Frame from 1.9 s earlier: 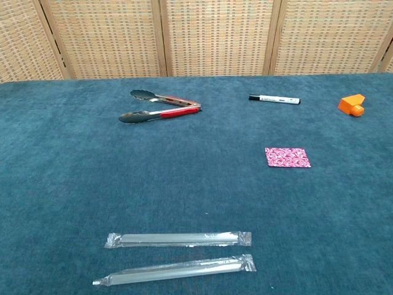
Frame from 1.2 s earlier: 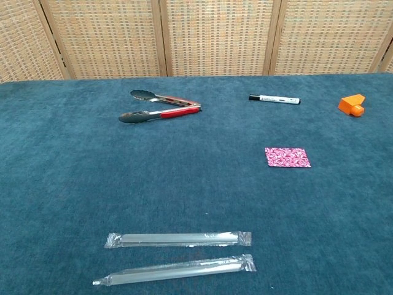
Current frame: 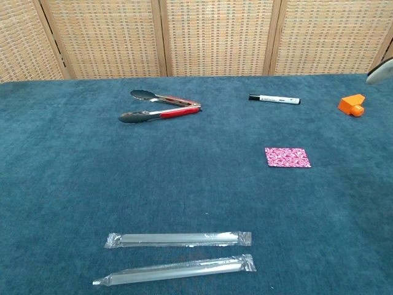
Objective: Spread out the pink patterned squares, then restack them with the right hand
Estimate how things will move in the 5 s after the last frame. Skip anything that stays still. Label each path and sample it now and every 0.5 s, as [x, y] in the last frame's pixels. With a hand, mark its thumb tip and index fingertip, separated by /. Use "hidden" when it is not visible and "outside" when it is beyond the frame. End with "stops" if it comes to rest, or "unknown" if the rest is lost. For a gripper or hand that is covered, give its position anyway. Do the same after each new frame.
pink patterned card: [287, 157] [287, 157] [287, 157] [287, 157] [287, 157] [292, 159] [300, 169] [304, 187] [305, 191] stops
pink patterned card: [287, 157] [287, 157] [287, 157] [287, 157] [287, 157] [290, 159] [293, 162] stops
right robot hand: [392, 126]/[368, 82] [350, 139]/[309, 106] [328, 154]/[294, 127] [314, 168]/[283, 144] [314, 176]/[283, 155] [321, 183]/[289, 162] [334, 194]/[297, 173] [343, 212]/[301, 191] [344, 192]/[304, 172] [337, 184]/[301, 165] [335, 183]/[301, 165]

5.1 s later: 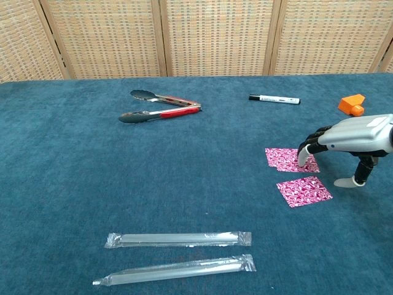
pink patterned card: [296, 162] [315, 162] [337, 161] [341, 160] stops
right robot hand: [335, 183]/[301, 165] [355, 183]/[319, 165] [379, 180]/[343, 162] [377, 172]/[341, 151] [342, 160]/[316, 135] [313, 154]/[296, 129] [302, 157]/[287, 134] [300, 166]/[284, 141] [302, 168]/[286, 144] [302, 163]/[287, 140] [301, 157]/[285, 135]

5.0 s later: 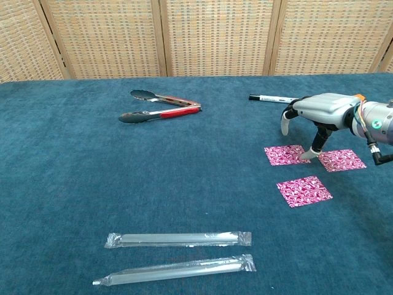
pink patterned card: [287, 155] [287, 155] [287, 155] [287, 155] [287, 155] [287, 155] [287, 154] [287, 150] [291, 147] [299, 149] [308, 157]
right robot hand: [301, 157]/[285, 135] [302, 165]/[286, 142] [302, 166]/[287, 143] [301, 166]/[287, 144] [301, 165]/[287, 144] [301, 166]/[287, 144] [301, 164]/[287, 143] [301, 160]/[288, 139] [304, 157]/[291, 138] [310, 157]/[299, 141] [318, 164]/[308, 149]

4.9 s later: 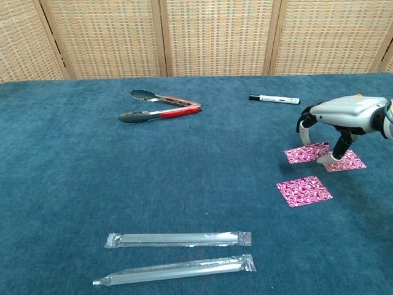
pink patterned card: [308, 153] [308, 175] [304, 181] [302, 184] stops
right robot hand: [317, 160]/[308, 145] [320, 181]/[308, 164] [322, 190]/[301, 168] [327, 194]/[301, 169] [330, 169]/[307, 146] [346, 157]/[327, 135] [354, 165]/[334, 144] [352, 168]/[334, 147] [353, 169]/[335, 148] stops

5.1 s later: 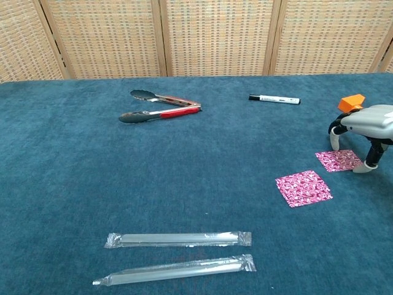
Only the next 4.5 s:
pink patterned card: [341, 160] [340, 158] [330, 160] [320, 172] [312, 180] [309, 181] [308, 184] stops
right robot hand: [354, 171]/[336, 150] [352, 168]/[335, 148] [344, 170]/[326, 149] [335, 182]/[314, 160] [327, 190]/[306, 167] [325, 190]/[304, 168] [329, 192]/[296, 159] [345, 158]/[317, 124] [372, 127]/[350, 95] outside

